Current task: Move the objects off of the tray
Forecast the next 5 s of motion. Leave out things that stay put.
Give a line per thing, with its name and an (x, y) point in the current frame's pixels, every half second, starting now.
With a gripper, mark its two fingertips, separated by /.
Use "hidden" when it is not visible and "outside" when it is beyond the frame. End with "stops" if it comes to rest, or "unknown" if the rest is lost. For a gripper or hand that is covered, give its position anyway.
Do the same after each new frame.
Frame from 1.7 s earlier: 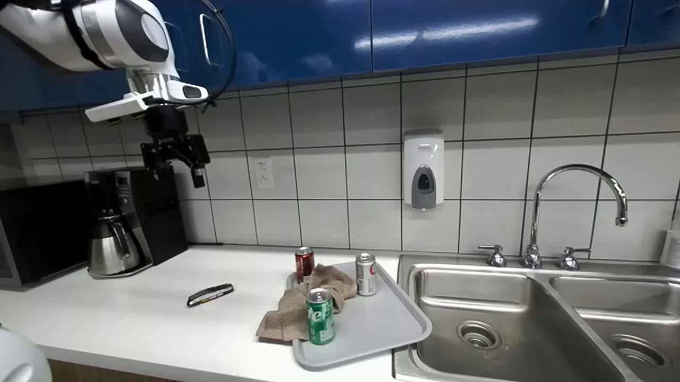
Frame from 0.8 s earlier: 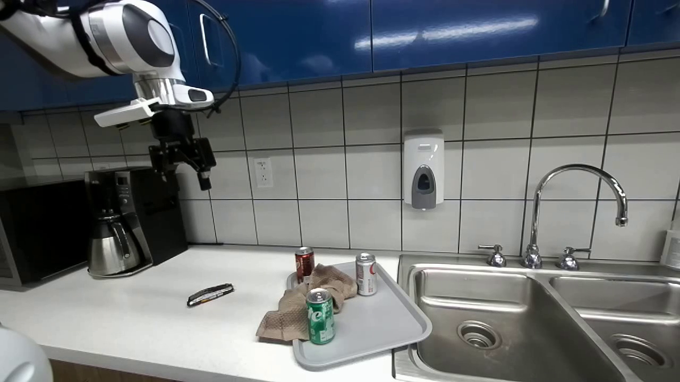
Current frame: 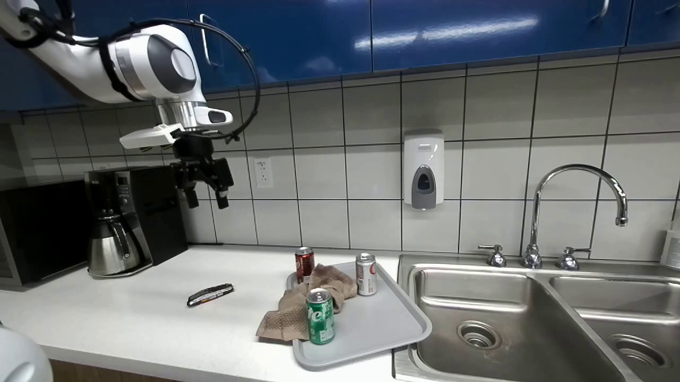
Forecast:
gripper: (225, 207)/(196, 207) (239, 220)/(211, 218) (255, 236)/(229, 231) (268, 250)/(244, 243) (283, 251)/(260, 245) (295, 254)/(273, 248) (304, 258)/(283, 252) (311, 261)/(290, 256) (315, 263)/(295, 258) (314, 265)/(301, 261) (315, 261)/(301, 257)

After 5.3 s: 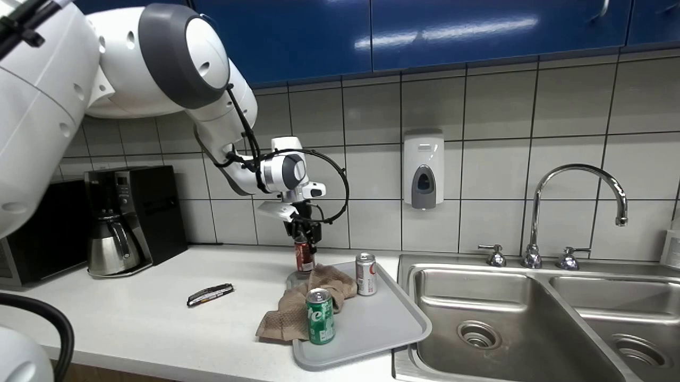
red soda can: (304, 258) (291, 250) (275, 253) (266, 264) (264, 273) stops
gripper: (314, 253)/(301, 249) (304, 246)/(290, 242) (284, 248)/(270, 246) (275, 262)/(260, 260) (275, 269)/(258, 267) (278, 269)/(255, 267) (279, 256)/(255, 253) (289, 239)/(265, 236) (312, 235)/(288, 232) (339, 240)/(315, 235) (363, 245)/(338, 239)

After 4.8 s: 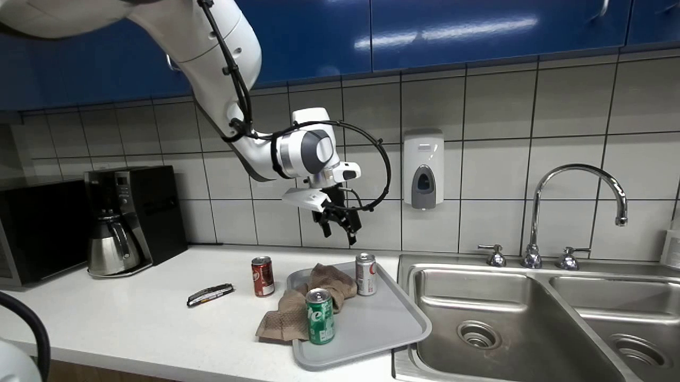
silver soda can: (365, 274) (365, 274) (365, 274) (365, 274) (365, 274) (365, 274) (364, 273) (362, 272) (355, 265) (348, 256) (334, 249)
gripper: (353, 243)/(329, 237) (373, 249)/(348, 242) (377, 255)/(352, 247) (376, 265)/(352, 257) (376, 267)/(352, 259) (375, 268)/(352, 261) (375, 271)/(354, 264) (372, 271)/(357, 266) (372, 268)/(357, 264) (361, 257)/(347, 253) (344, 249)/(330, 245)

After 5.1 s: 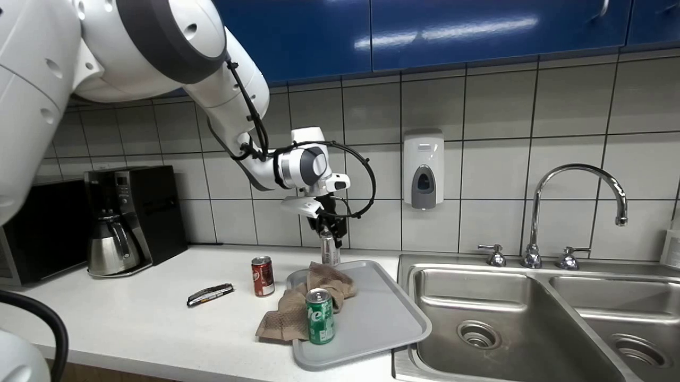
silver soda can: (329, 247) (310, 242) (296, 240) (289, 245) (289, 248) (289, 251) (289, 253) stops
gripper: (340, 247)/(325, 243) (321, 240)/(307, 237) (306, 238)/(292, 235) (299, 243)/(285, 240) (300, 245)/(285, 243) (298, 249)/(284, 247) (299, 249)/(284, 247) (302, 244)/(280, 242) (302, 241)/(281, 239) (306, 229)/(284, 227) (308, 230)/(286, 227)

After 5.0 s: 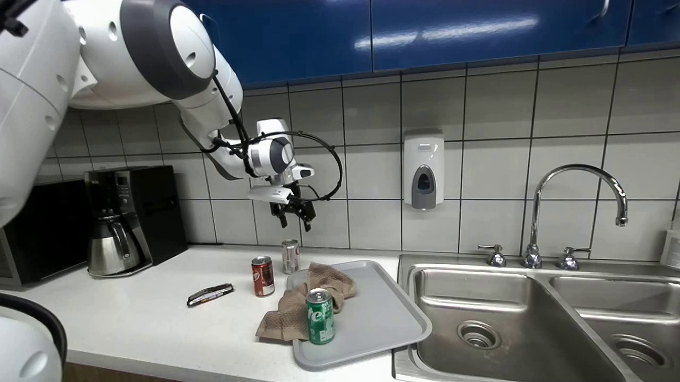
gripper: (308, 230)/(286, 227) (310, 234)/(286, 231) (313, 239)/(288, 234) (315, 243)/(288, 238) (322, 256)/(293, 250) (330, 271)/(300, 264) (333, 286)/(302, 277) (332, 295)/(301, 286) (331, 307)/(300, 297) stops

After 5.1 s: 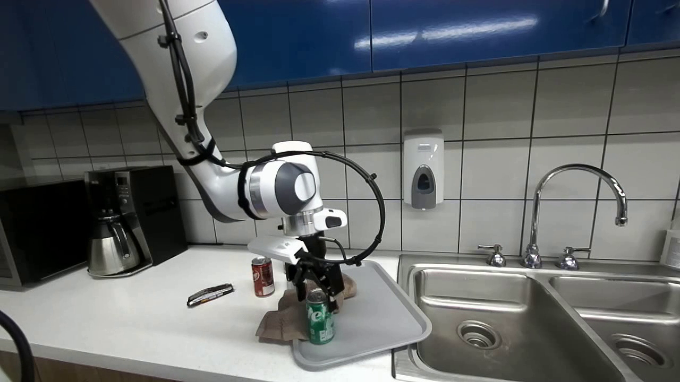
green soda can: (320, 316) (320, 313) (321, 308) (321, 302) (311, 282) (293, 266) (276, 263) (255, 269) (246, 278) (242, 290) (239, 301)
gripper: (332, 310)/(303, 301) (332, 311)/(308, 304) (331, 312)/(312, 305) (332, 297)/(313, 291) (321, 277)/(302, 272) (304, 261)/(286, 256) (284, 256)/(266, 252) (264, 261)/(245, 258) (254, 275)/(233, 273) (250, 287)/(228, 287) (250, 294)/(227, 294)

